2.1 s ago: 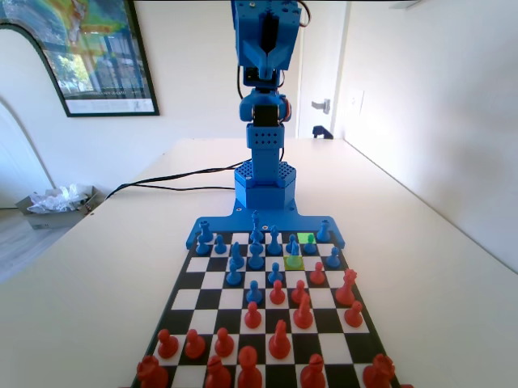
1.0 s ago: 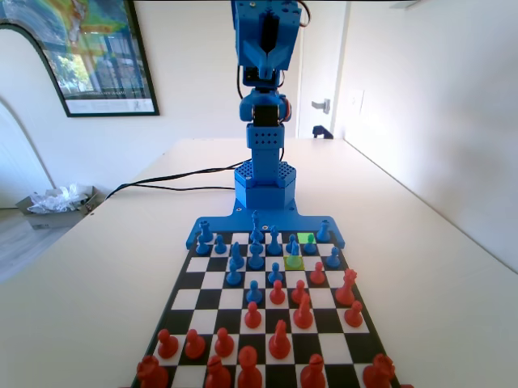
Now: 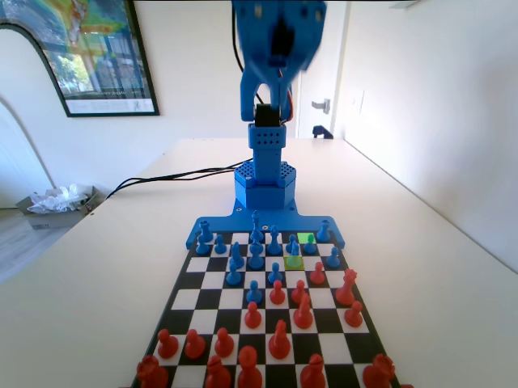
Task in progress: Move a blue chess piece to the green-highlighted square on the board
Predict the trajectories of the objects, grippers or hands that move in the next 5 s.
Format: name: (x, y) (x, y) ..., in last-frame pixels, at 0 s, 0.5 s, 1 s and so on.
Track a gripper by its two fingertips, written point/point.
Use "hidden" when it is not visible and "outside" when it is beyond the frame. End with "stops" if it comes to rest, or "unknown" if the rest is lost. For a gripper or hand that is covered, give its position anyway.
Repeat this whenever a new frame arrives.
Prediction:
gripper: (280, 141)/(280, 141) (294, 204)/(296, 206) (295, 232)/(297, 237) (299, 242)/(302, 248) (296, 245)/(299, 250) (289, 253)/(292, 259) (292, 254)/(294, 261) (290, 256)/(293, 263) (290, 258)/(292, 265) stops

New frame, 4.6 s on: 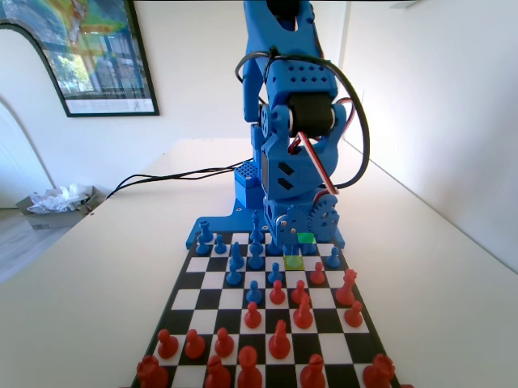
blue chess knight: (294, 257) (294, 257) (294, 257) (294, 257) (294, 258) (295, 259) (298, 252) (306, 236) (313, 220) (310, 216) (306, 220)
gripper: (291, 261)/(294, 267) (292, 261)/(294, 267) (292, 264)/(295, 269) (290, 260)/(292, 264) (289, 259)/(290, 261) (289, 259)/(290, 261) (289, 253)/(290, 255) (298, 235)/(298, 237) (305, 220)/(306, 221) (300, 212)/(301, 214) (299, 220)/(300, 222)

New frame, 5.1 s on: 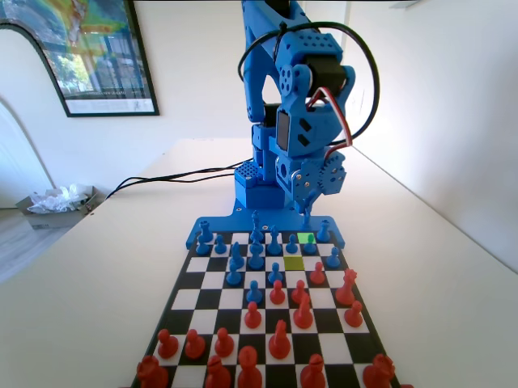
gripper: (298, 221)/(298, 222) (297, 223)/(298, 225) (297, 223)/(298, 224) (308, 231)/(308, 233) (307, 228)/(307, 230) (312, 226)/(311, 227) (311, 225)/(310, 226) (312, 230)/(312, 231) stops

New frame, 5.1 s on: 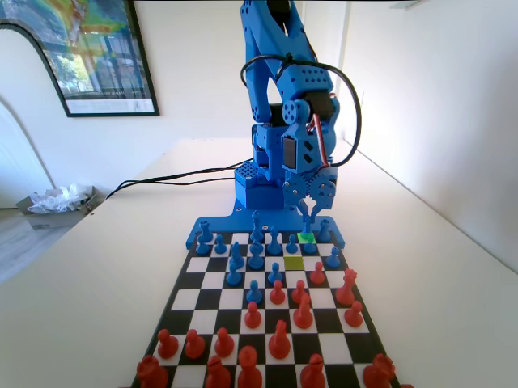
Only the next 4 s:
gripper: (309, 232)/(308, 233) (308, 233)/(307, 239) (307, 228)/(306, 232) (322, 216)/(322, 216) (325, 186)/(325, 186) (305, 143)/(305, 143) (288, 112)/(288, 111) (273, 113)/(274, 113) (269, 115)/(270, 108)

